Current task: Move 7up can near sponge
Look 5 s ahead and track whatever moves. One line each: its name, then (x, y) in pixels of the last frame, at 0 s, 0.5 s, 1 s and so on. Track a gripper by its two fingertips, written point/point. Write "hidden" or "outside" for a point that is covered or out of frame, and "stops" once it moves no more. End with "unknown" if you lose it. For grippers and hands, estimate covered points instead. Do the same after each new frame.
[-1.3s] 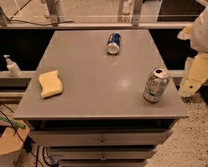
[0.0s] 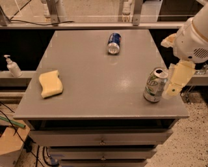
silver 7up can: (157, 85) (157, 85) (157, 85) (156, 82) (154, 75) (153, 68) (143, 67) (130, 68) (110, 70) (92, 74) (80, 77)
robot gripper: (167, 97)/(162, 44) (161, 99)/(156, 51) (156, 96)/(153, 63) (152, 90)/(150, 70) (150, 82)/(148, 63) (148, 75)/(146, 57) (139, 73)/(137, 56) (127, 75)/(124, 57) (108, 77)/(104, 59) (89, 81)/(85, 63) (77, 83)/(73, 65)

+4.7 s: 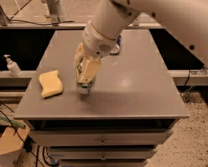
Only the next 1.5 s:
silver 7up can: (86, 75) (77, 78) (71, 79) (69, 80)
robot gripper: (83, 82)/(79, 64) (74, 84)/(70, 66) (73, 89)/(64, 61) (74, 93)/(61, 56)

